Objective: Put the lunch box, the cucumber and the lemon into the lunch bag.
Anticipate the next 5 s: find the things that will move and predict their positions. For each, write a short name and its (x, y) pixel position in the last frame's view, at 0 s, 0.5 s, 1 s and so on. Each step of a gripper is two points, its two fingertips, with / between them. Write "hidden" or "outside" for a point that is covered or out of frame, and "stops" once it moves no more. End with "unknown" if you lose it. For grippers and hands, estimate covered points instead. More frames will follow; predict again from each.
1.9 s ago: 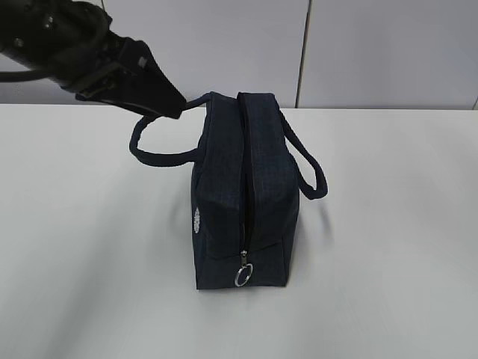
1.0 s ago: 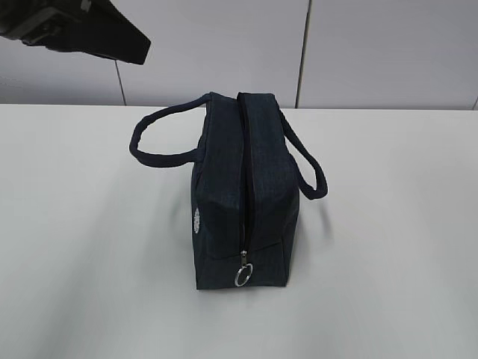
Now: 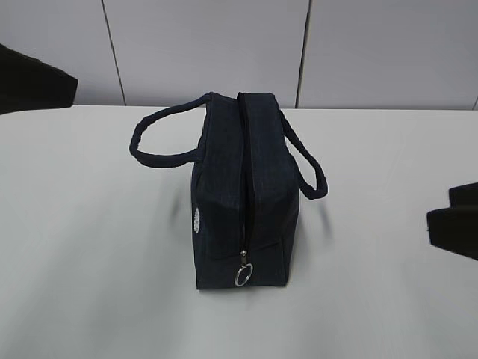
robot's left gripper: (51, 80)/(70, 89) (45, 81)/(63, 90) (46, 86)/(62, 95) (47, 93)/(63, 102) (47, 96)/(62, 105) (48, 97)/(63, 106) (48, 98)/(63, 108) (48, 100)/(63, 109) (49, 106)/(63, 116) stops
robot's right gripper: (431, 228)/(447, 207) (339, 270)/(354, 256) (253, 293)/(274, 288) (225, 267)/(248, 270) (237, 268)/(261, 273) (237, 268)/(260, 272) (216, 284)/(241, 284) (230, 283)/(245, 283) (235, 283)/(239, 283) (230, 313)/(230, 313) (233, 306)/(233, 306)

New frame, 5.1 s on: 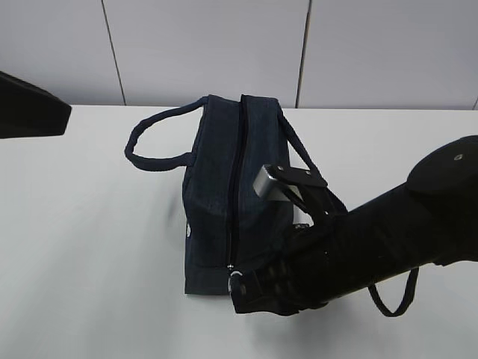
robot's left gripper: (49, 108)/(63, 117) (55, 156)/(68, 166) (62, 167)/(76, 177) (86, 217)/(100, 225) (145, 203)/(165, 211) (169, 180)/(189, 189) (181, 194)/(189, 198) (189, 196)/(189, 196) (194, 205)/(195, 205) (195, 210)/(195, 211) (195, 211)/(195, 211)
robot's right gripper: (235, 303)/(235, 303) (240, 281)/(240, 281) (224, 216)/(224, 216) (222, 191)/(222, 191) (222, 191)/(222, 191) (222, 191)/(222, 191) (222, 190)/(222, 190) (216, 167)/(216, 167) (220, 143)/(220, 143) (215, 163)/(215, 163) (217, 228)/(230, 222)

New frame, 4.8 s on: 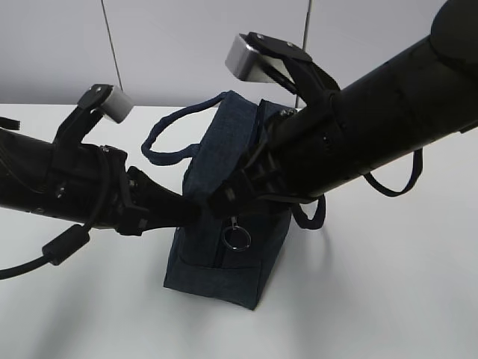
robot's right gripper: (214, 206)/(214, 206) (238, 240)/(256, 227) (243, 276)/(253, 252) (226, 257)/(236, 234) (230, 257)/(240, 234) (250, 263)/(259, 239) (232, 257)/(243, 236) (223, 247)/(234, 227) (218, 258)/(230, 241) (222, 244)/(223, 244) (220, 244)/(220, 244)

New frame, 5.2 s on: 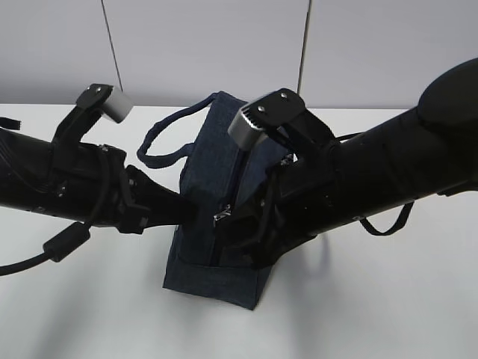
dark blue lunch bag: (232, 198) (231, 198) (231, 199) (232, 200) (229, 204) (229, 209) (229, 213) stops
robot's left gripper: (192, 208)/(192, 208) (191, 208)/(191, 208) (191, 211)/(191, 211) (192, 217)/(193, 217) (188, 228)/(188, 228) (187, 235)/(187, 235) (188, 241)/(188, 241) (185, 248)/(185, 249) (184, 242)/(188, 246) (177, 230)/(190, 237) (150, 181)/(167, 183)
robot's right gripper: (219, 235)/(219, 235) (222, 213)/(222, 213) (231, 163)/(231, 163) (240, 135)/(240, 135) (230, 112)/(230, 112) (230, 95)/(230, 95) (239, 90)/(239, 90) (237, 94)/(237, 94) stops

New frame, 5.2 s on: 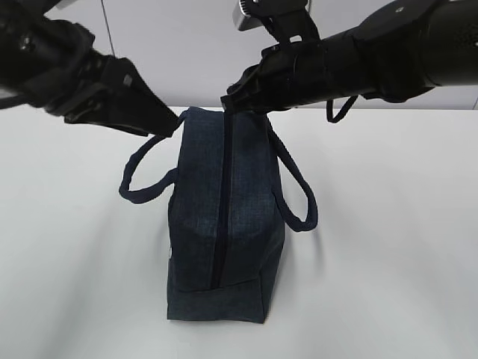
dark blue lunch bag: (226, 215) (225, 215) (220, 216) (211, 218) (191, 222) (158, 213) (142, 206) (131, 204) (126, 201) (122, 196) (134, 204)
robot's left gripper: (157, 127)/(175, 126) (189, 145)/(207, 143) (198, 153)/(199, 153) (197, 161)/(197, 161) (187, 161)/(187, 161) (168, 148)/(168, 148) (155, 123)/(155, 123) (150, 104)/(150, 104) (146, 100)/(147, 100) (146, 101)/(146, 101) (148, 115)/(148, 115)
robot's right gripper: (235, 95)/(235, 95) (235, 96)/(235, 96) (234, 97)/(234, 97) (233, 96)/(233, 96) (229, 86)/(229, 86) (224, 88)/(224, 88) (219, 87)/(219, 87) (215, 85)/(215, 85) (214, 88)/(214, 88) (213, 87)/(214, 87) (245, 26)/(273, 24)

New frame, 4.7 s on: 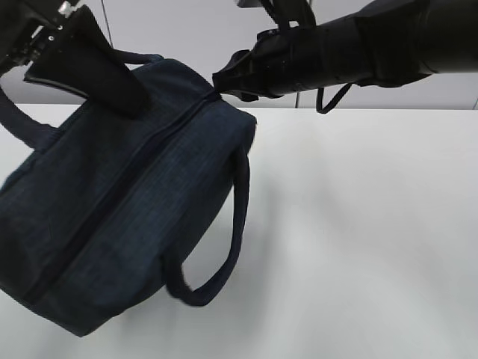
dark blue lunch bag: (121, 194) (141, 210) (226, 178) (250, 175) (246, 175) stops
robot's left gripper: (143, 105)/(143, 105) (162, 115)/(162, 115) (237, 82)/(237, 82) (235, 119)/(235, 119) (217, 135)/(232, 118) (157, 66)/(176, 56) (24, 4)/(49, 5) outside outside stops
robot's right gripper: (220, 82)/(232, 80) outside outside outside outside outside outside outside stops

